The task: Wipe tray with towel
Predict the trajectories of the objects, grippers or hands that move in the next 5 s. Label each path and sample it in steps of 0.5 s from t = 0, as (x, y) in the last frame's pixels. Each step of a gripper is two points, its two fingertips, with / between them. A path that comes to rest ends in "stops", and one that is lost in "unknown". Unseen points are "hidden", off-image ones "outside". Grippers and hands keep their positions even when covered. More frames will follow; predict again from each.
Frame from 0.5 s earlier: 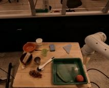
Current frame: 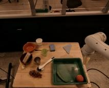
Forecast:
robot's right gripper: (85, 64)/(82, 51) (85, 64)/(82, 51) (85, 64)/(82, 51) (81, 63)/(78, 51) (78, 62)/(74, 50) (76, 60)/(73, 49) (75, 60)/(72, 49) (74, 59)/(71, 48) (74, 58)/(70, 47) (73, 57)/(70, 47) (73, 56)/(70, 46)

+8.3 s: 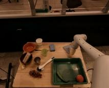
grey folded towel: (68, 48) (68, 48) (68, 48) (68, 49) (69, 50) (71, 51) (72, 53) (73, 54) (74, 55) (75, 56) (76, 57)
robot's right gripper: (72, 55)/(70, 46) (71, 54)/(68, 46) (70, 54)/(67, 46) (69, 54)/(66, 48) (68, 52)/(67, 50) (68, 51)/(68, 51) (72, 51)/(72, 50) (73, 51)/(72, 51) (74, 52)/(73, 51) (75, 53)/(75, 52) (76, 55)/(76, 54)

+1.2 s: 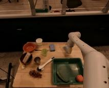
grey folded towel: (68, 48) (69, 50) (70, 51) (71, 52) (72, 53) (73, 54) (74, 55) (75, 56) (77, 57) (78, 59) (79, 60)
robot's right gripper: (70, 54)/(66, 46) (68, 53)/(66, 49) (68, 51)/(67, 51) (70, 51)/(70, 51) (73, 51)/(72, 50) (73, 52)/(73, 51) (75, 52)/(74, 52) (75, 53)/(75, 53) (76, 56)/(76, 55) (79, 59)/(78, 58) (79, 62)/(79, 61)

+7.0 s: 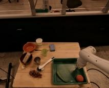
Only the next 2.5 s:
grey folded towel: (78, 66) (78, 67) (78, 68) (76, 69) (73, 69) (69, 68)
robot's right gripper: (79, 68)/(79, 67) (80, 69)/(79, 68) (80, 70)/(79, 69) (75, 71)/(75, 70) (73, 71)/(72, 70) (69, 70)/(69, 69)

